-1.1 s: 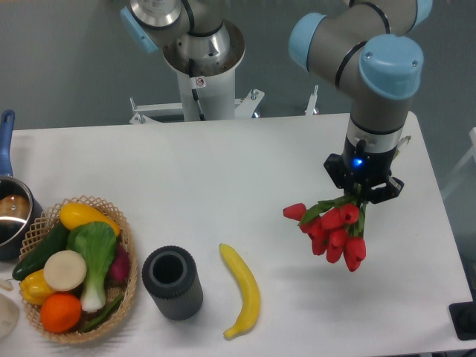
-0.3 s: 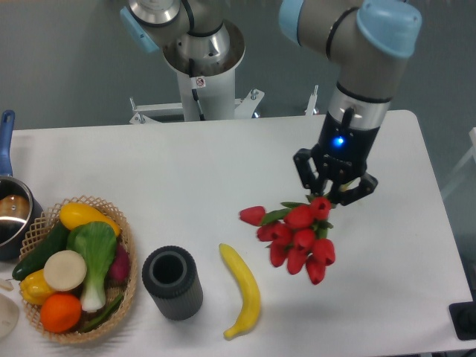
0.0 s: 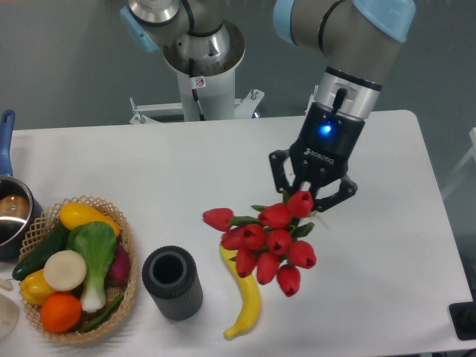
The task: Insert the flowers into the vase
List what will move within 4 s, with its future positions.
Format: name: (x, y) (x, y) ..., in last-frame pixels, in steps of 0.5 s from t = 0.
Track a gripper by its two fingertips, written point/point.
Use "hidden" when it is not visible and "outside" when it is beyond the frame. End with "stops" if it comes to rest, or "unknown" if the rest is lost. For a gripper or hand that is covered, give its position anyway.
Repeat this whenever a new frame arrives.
red tulip bouquet: (267, 239) (223, 223) (191, 203) (164, 204) (155, 223) (148, 243) (145, 257) (143, 265) (143, 265)
gripper: (287, 226)/(287, 226) (241, 224)/(241, 224) (203, 200)/(203, 200) (166, 222)/(166, 222) (162, 234)/(162, 234) (159, 249)/(159, 249) (158, 264)/(155, 259) (178, 277)/(150, 232) (237, 249)/(200, 212)

